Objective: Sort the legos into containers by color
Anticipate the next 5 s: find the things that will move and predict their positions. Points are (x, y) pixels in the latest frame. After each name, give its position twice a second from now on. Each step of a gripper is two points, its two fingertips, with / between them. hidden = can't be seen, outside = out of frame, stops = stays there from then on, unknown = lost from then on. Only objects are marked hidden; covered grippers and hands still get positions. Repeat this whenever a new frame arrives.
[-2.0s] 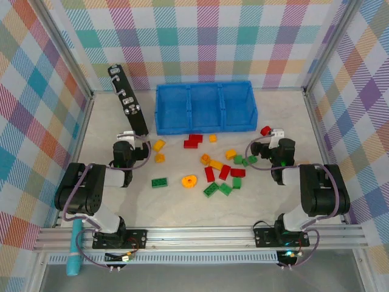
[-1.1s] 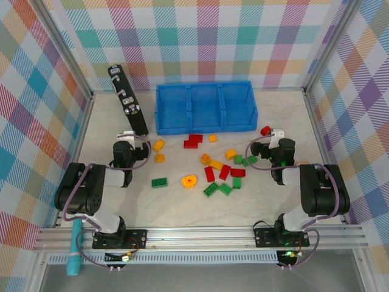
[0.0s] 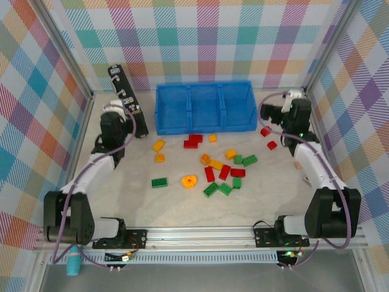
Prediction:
small red brick: (266, 131) (266, 131) (266, 131) (266, 131) (269, 132) (249, 104) (233, 103) stops
robot's left gripper: (115, 116)/(137, 113) (115, 104)/(139, 103) (111, 119)/(136, 119) (112, 122)/(137, 122) (113, 122)/(137, 122) (113, 123)/(137, 122) (113, 108)/(138, 108) (116, 78)/(144, 82) (144, 75)/(169, 79) (144, 80)/(169, 84) (141, 82)/(166, 87)
robot's right gripper: (267, 106)/(288, 108) (269, 114)/(285, 124) (264, 126)/(276, 137) (266, 126)/(273, 133) (269, 127)/(274, 131) (257, 89)/(262, 92) (231, 98)/(237, 97) (229, 99)/(241, 96) (250, 102)/(266, 102) (262, 142)/(277, 147) (266, 141)/(278, 146)

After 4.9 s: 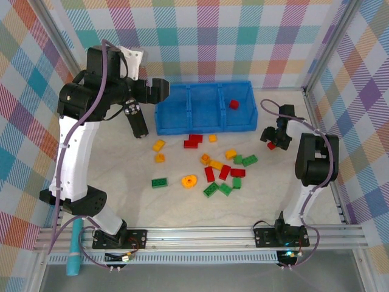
small red brick: (272, 145) (272, 143) (273, 130) (253, 101) (239, 111) (236, 116) (236, 116) hidden hidden hidden hidden
robot's left gripper: (141, 82)/(166, 87) (140, 82)/(165, 87) (138, 82)/(164, 87) (133, 81)/(160, 86) (130, 83)/(157, 89) (132, 84)/(158, 90) (127, 86)/(154, 93) (125, 90)/(153, 96) (123, 91)/(151, 98) (123, 94)/(150, 101) (121, 94)/(149, 101)
robot's right gripper: (265, 140)/(278, 145) (270, 142)/(277, 145) (271, 130)/(276, 133) (251, 88)/(257, 89) (234, 109)/(242, 108) (235, 110)/(246, 109) (224, 148)/(239, 144) (223, 150)/(237, 146) (227, 153)/(237, 151) (227, 151)/(236, 150) (224, 151)/(238, 148)

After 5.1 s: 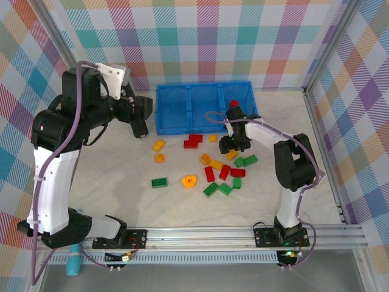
yellow square brick: (232, 155) (233, 156) hidden hidden hidden (202, 120) stops
long green brick: (249, 161) (249, 161) (249, 161) (249, 161) hidden (249, 161) (249, 161) (250, 161) (252, 161) (254, 161) (247, 142)
robot's left gripper: (121, 94)/(149, 101) (121, 94)/(149, 101) (121, 94)/(149, 101) (118, 95)/(147, 102) (117, 94)/(146, 102) (114, 95)/(143, 102) (113, 97)/(142, 104) (105, 97)/(136, 104) (99, 96)/(131, 105) (91, 93)/(125, 102) (91, 93)/(124, 103)
robot's right gripper: (224, 151)/(238, 148) (228, 156)/(236, 153) (226, 146)/(235, 144) (207, 101)/(216, 98) (197, 108)/(206, 104) (198, 103)/(211, 98) (246, 132)/(260, 139) (253, 158)/(261, 171) (246, 152)/(252, 165) (248, 159)/(251, 166) (267, 133)/(271, 138)

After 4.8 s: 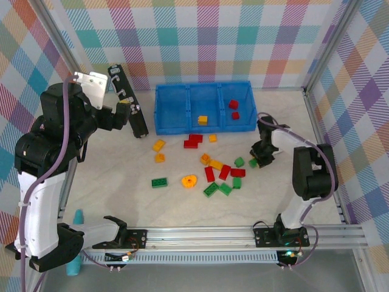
long green brick: (255, 161) (234, 113) (213, 65) (187, 87) (183, 92) hidden hidden (176, 112) stops
small green brick: (239, 162) (239, 162) (239, 162) (239, 162) (239, 162) (239, 162) (239, 162) (239, 162) (239, 162) (239, 155) (247, 125)
robot's left gripper: (89, 93)/(123, 102) (94, 93)/(127, 105) (100, 91)/(132, 104) (101, 93)/(133, 107) (102, 97)/(132, 112) (104, 97)/(134, 112) (104, 95)/(134, 110) (118, 96)/(146, 110) (122, 95)/(149, 109) (120, 98)/(147, 113) (112, 101)/(141, 115)
robot's right gripper: (255, 159)/(259, 164) (271, 79)/(277, 83) (214, 59)/(221, 58) (184, 92)/(190, 88) (179, 97)/(184, 94) (175, 101)/(182, 97) (190, 105)/(200, 102) (241, 140)/(254, 148) (232, 152)/(243, 164) (235, 159)/(242, 165) (244, 141)/(248, 146)

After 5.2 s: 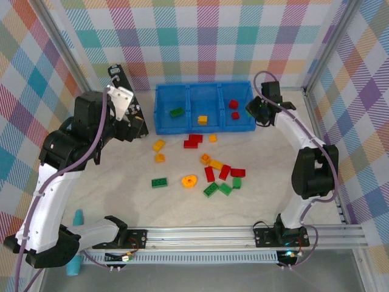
small green brick: (250, 113) hidden hidden (174, 112) (166, 123) (163, 125) stops
robot's right gripper: (249, 109)/(253, 113) (192, 71)/(198, 70) (176, 94)/(180, 91) (174, 102)/(181, 98) (176, 92)/(186, 85) (206, 97)/(220, 95) (210, 133)/(223, 133) (208, 140)/(220, 138) (209, 139)/(220, 137) (215, 141)/(221, 140) (222, 121)/(228, 120)

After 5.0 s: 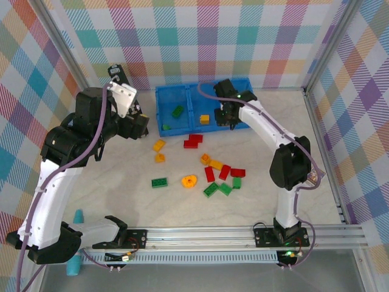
robot's left gripper: (113, 102)/(142, 116) (109, 103)/(138, 117) (108, 106)/(136, 120) (108, 107)/(137, 121) (107, 107)/(136, 121) (105, 109)/(134, 122) (104, 111)/(133, 124) (105, 109)/(135, 122) (107, 109)/(136, 122) (102, 106)/(132, 118) (100, 103)/(131, 115)
robot's right gripper: (222, 122)/(228, 121) (207, 98)/(212, 97) (201, 109)/(208, 108) (203, 110)/(214, 108) (204, 147)/(219, 144) (198, 164)/(212, 157) (200, 162)/(209, 156) (206, 159)/(211, 156) (215, 106)/(222, 104) (202, 98)/(208, 97) (201, 114)/(209, 112)

